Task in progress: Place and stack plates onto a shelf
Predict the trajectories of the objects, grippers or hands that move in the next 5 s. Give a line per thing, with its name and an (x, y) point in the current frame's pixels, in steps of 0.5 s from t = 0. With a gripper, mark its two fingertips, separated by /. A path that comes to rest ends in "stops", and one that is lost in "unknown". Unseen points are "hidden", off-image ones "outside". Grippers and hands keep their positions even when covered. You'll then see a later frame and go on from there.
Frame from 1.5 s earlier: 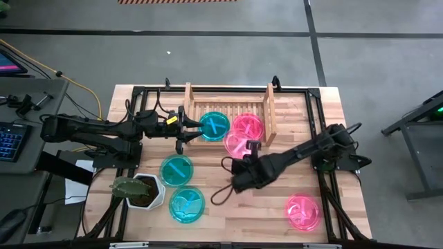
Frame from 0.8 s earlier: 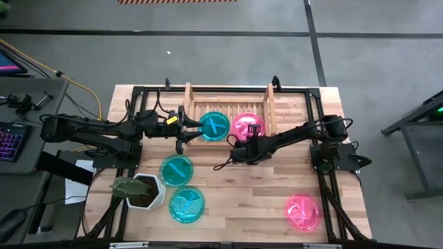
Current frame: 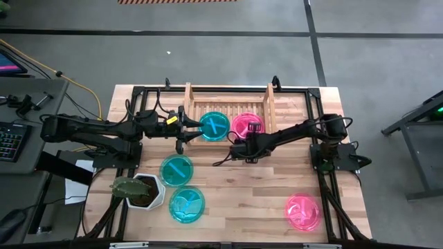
robot's left gripper: (204, 125)/(204, 132) (204, 126)/(204, 132) (204, 126)/(204, 132) (204, 125)/(204, 132) (204, 126)/(204, 133) (215, 146)/(214, 153) (207, 169)/(204, 175) (197, 170)/(192, 174) (194, 167)/(188, 170) (192, 167)/(190, 168) (199, 158)/(199, 158)
robot's right gripper: (250, 140)/(250, 136) (251, 146)/(251, 138) (252, 158)/(253, 149) (239, 168)/(239, 157) (235, 159)/(235, 148) (239, 152)/(241, 141) (240, 155)/(242, 144) stops

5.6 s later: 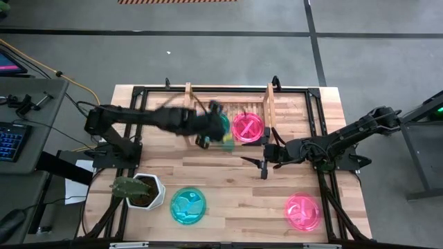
teal translucent plate: (221, 136) (218, 131) (215, 126) stops
robot's left gripper: (221, 122)/(221, 122) (217, 101)/(217, 101) (214, 109)/(214, 109) (213, 109)/(213, 110) (212, 105)/(212, 111) (228, 119)/(228, 125) (219, 132)/(219, 139) stops
robot's right gripper: (241, 157)/(242, 146) (241, 157)/(242, 146) (241, 157)/(242, 145) (241, 157)/(242, 145) (241, 157)/(242, 145) (241, 154)/(242, 143) (241, 153)/(242, 142) (240, 152)/(241, 141) (264, 180)/(266, 171) (295, 191)/(296, 182) (295, 201)/(293, 192)

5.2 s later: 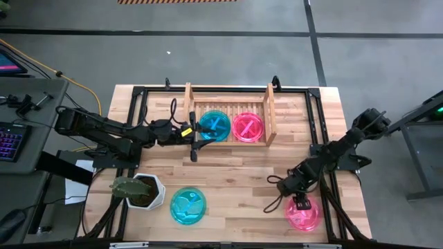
pink translucent plate: (302, 212) (303, 215) (290, 214) (273, 214) (273, 214) (273, 214) (275, 209) (277, 210) (280, 210) stops
robot's right gripper: (296, 202)/(294, 194) (298, 199)/(297, 197) (287, 195)/(287, 195) (256, 180)/(256, 180) (281, 187)/(281, 186) (284, 205)/(288, 198) (282, 205)/(286, 199) (281, 208)/(284, 201) (286, 204)/(290, 197) (289, 200)/(292, 192) (289, 201)/(293, 194)

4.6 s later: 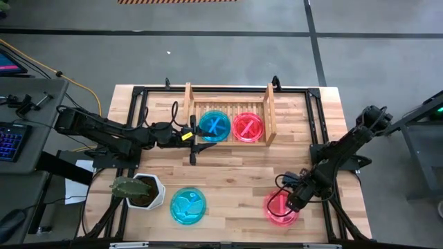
pink translucent plate: (281, 207) (282, 207) (280, 209) (279, 210) (276, 213) (270, 218) stops
robot's left gripper: (217, 136)/(217, 143) (217, 137)/(217, 144) (217, 137)/(217, 144) (217, 137)/(217, 144) (217, 137)/(217, 144) (217, 136)/(217, 143) (217, 142)/(216, 149) (237, 178)/(237, 179) (248, 202)/(248, 202) (251, 211)/(251, 211) (258, 215)/(258, 215)
robot's right gripper: (290, 198)/(294, 190) (288, 201)/(292, 195) (286, 197)/(288, 195) (285, 199)/(288, 194) (286, 196)/(286, 196) (274, 196)/(274, 196) (284, 206)/(287, 204) (286, 209)/(290, 206) (284, 214)/(288, 210) stops

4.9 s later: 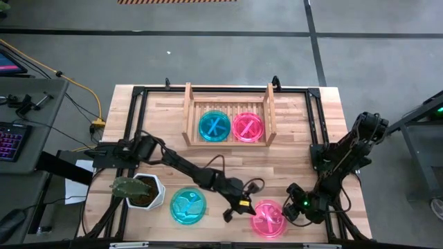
pink translucent plate: (269, 219) (269, 219) (269, 219) (267, 221) (266, 223) (261, 220) (252, 210) (243, 179) (243, 142) (246, 125) (250, 118)
robot's left gripper: (256, 214)/(256, 214) (257, 215)/(257, 215) (259, 210)/(259, 210) (259, 208)/(259, 208) (252, 196)/(252, 196) (237, 176)/(237, 176) (218, 160)/(218, 160) (213, 155)/(213, 155) stops
robot's right gripper: (282, 215)/(286, 211) (281, 214)/(285, 210) (277, 213)/(281, 211) (275, 215)/(279, 212) (277, 212)/(277, 212) (272, 207)/(272, 207) (264, 199)/(264, 199) (254, 173)/(254, 173) (256, 141)/(256, 141) (260, 126)/(260, 126) (265, 117)/(265, 117)

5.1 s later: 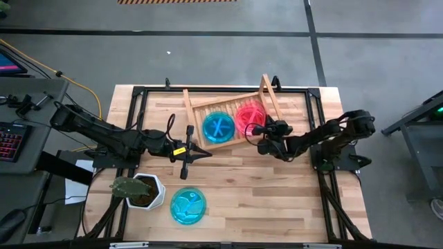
teal translucent plate: (219, 127) (223, 132) (223, 133) (224, 134) (222, 134) (221, 134) (221, 134) (221, 134) (221, 134) (218, 136) (213, 131)
pink translucent plate: (251, 116) (253, 119) (254, 121) (254, 122) (252, 122) (251, 122) (251, 122) (251, 122) (251, 122) (248, 125) (244, 127)
teal translucent plate: (219, 127) (223, 132) (223, 133) (224, 134) (222, 134) (221, 134) (221, 134) (221, 134) (221, 134) (218, 136) (213, 131)
robot's left gripper: (212, 155)/(212, 155) (212, 155)/(212, 155) (212, 155)/(212, 155) (212, 155)/(212, 155) (212, 156)/(212, 156) (212, 156)/(212, 156) (212, 156)/(212, 156) (213, 155)/(213, 155) (219, 160)/(219, 160) (220, 156)/(220, 156) (212, 136)/(212, 136)
robot's right gripper: (266, 115)/(266, 115) (266, 115)/(266, 115) (266, 115)/(268, 115) (261, 119)/(269, 118) (260, 124)/(267, 123) (256, 130)/(262, 127) (274, 116)/(275, 115) (297, 106)/(297, 106) (294, 112)/(294, 112) (293, 114)/(293, 114) (286, 121)/(286, 121)

